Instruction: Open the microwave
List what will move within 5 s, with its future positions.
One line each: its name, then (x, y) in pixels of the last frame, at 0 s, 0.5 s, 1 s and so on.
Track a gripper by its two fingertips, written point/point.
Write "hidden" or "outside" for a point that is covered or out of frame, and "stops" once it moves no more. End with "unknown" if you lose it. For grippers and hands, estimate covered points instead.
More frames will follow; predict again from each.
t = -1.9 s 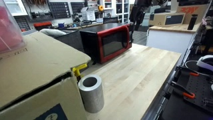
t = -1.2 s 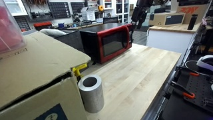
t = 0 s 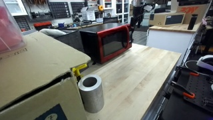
gripper: (138, 28)/(133, 31) (136, 26)/(131, 30) (137, 29)/(133, 33) (134, 31)/(129, 34) (131, 32)/(128, 34) (129, 33)/(127, 34) (129, 33)/(127, 34) (135, 35)/(134, 36) (148, 35)/(144, 38) (155, 21)/(152, 24) (151, 15)/(146, 17)

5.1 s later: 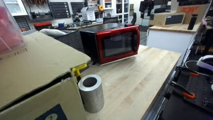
red microwave door: (118, 45) (118, 45) (118, 45) (119, 45) (120, 46) (122, 50) (122, 54) (123, 53) (123, 52) (121, 54) (120, 56)
gripper: (148, 16)/(143, 18) (139, 19)/(130, 21) (131, 23)/(123, 24) (132, 28)/(123, 30) (135, 29)/(126, 31) (137, 32)/(128, 33) (139, 24)/(131, 26) (148, 22)/(147, 24) (142, 33)/(144, 38) (139, 35)/(140, 41) (139, 35)/(139, 41)

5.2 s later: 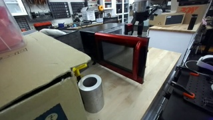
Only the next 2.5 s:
gripper: (140, 34)/(140, 39) (154, 29)/(149, 33) (155, 23)/(149, 27) (149, 11)/(142, 14) (149, 4)/(142, 5) (149, 5)/(142, 6)

